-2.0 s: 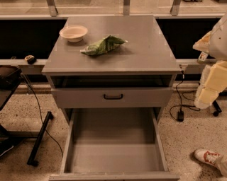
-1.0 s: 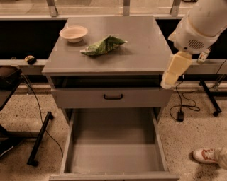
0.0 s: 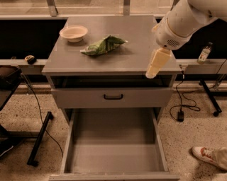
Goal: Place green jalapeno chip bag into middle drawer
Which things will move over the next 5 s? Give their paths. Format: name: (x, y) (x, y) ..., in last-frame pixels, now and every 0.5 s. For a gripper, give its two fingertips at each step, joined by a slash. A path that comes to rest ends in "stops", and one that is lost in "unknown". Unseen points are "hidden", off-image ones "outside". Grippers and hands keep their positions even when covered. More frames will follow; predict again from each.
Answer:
green jalapeno chip bag: (104, 46) (104, 46) (104, 46) (104, 46) (104, 46) (104, 46) (105, 45) (114, 45) (119, 58) (123, 67) (124, 68)
robot gripper with yellow fingers: (150, 76)/(152, 30) (144, 66)/(141, 19) (138, 56)/(130, 11) (127, 52)/(117, 12) (116, 53)/(105, 22) (111, 49)/(106, 35) (110, 43)/(108, 36) (121, 44)/(118, 37) (125, 61)/(121, 53) (128, 71)/(124, 63) (129, 71)/(125, 64)

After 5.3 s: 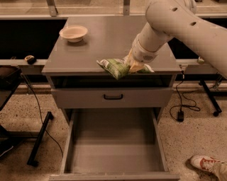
green jalapeno chip bag: (124, 68) (133, 77) (141, 87) (145, 99) (140, 117) (137, 126) (139, 128) (138, 141) (135, 145) (130, 145) (126, 145)
robot gripper with yellow fingers: (130, 71)/(126, 64) (138, 79)/(135, 71) (146, 86)/(144, 78) (150, 97)/(148, 90) (144, 115)/(144, 108) (140, 126)/(140, 119) (142, 128)/(143, 121) (142, 141)/(143, 136) (138, 145)/(140, 141) (133, 145)/(135, 141) (128, 145)/(129, 142)

